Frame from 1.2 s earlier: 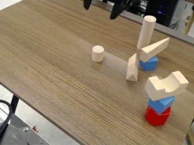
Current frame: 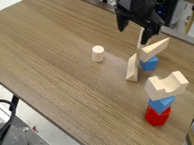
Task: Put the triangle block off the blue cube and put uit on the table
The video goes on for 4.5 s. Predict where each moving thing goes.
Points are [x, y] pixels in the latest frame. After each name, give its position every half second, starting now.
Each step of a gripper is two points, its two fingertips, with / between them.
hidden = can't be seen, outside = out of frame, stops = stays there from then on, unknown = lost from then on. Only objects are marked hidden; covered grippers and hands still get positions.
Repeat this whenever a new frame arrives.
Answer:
long wooden triangular wedge block: [153, 50] [153, 50] [153, 50] [153, 50] [152, 49] [148, 40] [138, 15] [130, 29] [121, 43] [113, 58]
black robot gripper: [121, 31]/[143, 44] [131, 40]/[152, 53] [135, 45]/[156, 57] [134, 53]/[151, 64] [134, 60]/[143, 65] [129, 52]/[139, 58] [117, 30]/[127, 36] [112, 44]/[123, 50] [107, 59]/[118, 63] [102, 74]/[114, 77]

